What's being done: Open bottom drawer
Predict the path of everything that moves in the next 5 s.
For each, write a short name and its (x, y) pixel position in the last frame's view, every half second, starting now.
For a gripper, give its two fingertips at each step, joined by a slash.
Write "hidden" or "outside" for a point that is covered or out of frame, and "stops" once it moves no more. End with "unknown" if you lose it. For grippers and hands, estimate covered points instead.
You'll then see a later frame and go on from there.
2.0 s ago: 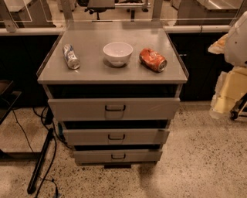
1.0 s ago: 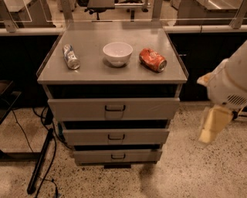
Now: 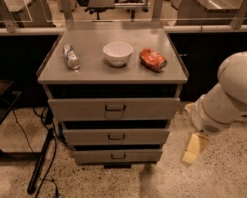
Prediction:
robot gripper with yellow fingers: (186, 107)/(185, 163) (176, 126)/(173, 177) (172, 133)/(167, 183) (162, 148)/(157, 194) (156, 154)/(150, 196) (152, 157)/(144, 196) (145, 160)/(137, 196) (142, 159)/(134, 193) (141, 159)/(132, 192) (140, 159)/(131, 192) (139, 158)/(131, 188)

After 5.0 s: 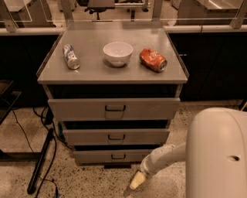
robot gripper with yellow fingers: (139, 158)/(131, 188) (139, 155)/(132, 183) (139, 155)/(132, 183) (136, 152)/(128, 181) (135, 151)/(127, 180) (135, 151)/(127, 179) (135, 150)/(128, 176) (132, 148)/(126, 173) (131, 148)/(125, 172) (132, 152)/(126, 178) (130, 148)/(124, 172)

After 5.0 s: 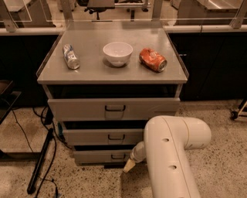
grey drawer with black handle: (118, 156) (117, 160) (117, 162) (117, 164) (117, 169) (117, 170) (117, 171) (117, 175) (117, 175) (117, 177) (117, 179)
robot gripper with yellow fingers: (130, 148)/(124, 172) (132, 154)/(126, 177) (132, 156)/(127, 179) (134, 163)/(129, 186) (137, 171)/(132, 193) (139, 173)/(134, 196) (140, 175)/(135, 196) (144, 183)/(140, 196) (145, 183)/(140, 196) (147, 187)/(143, 196) (150, 191)/(146, 196)

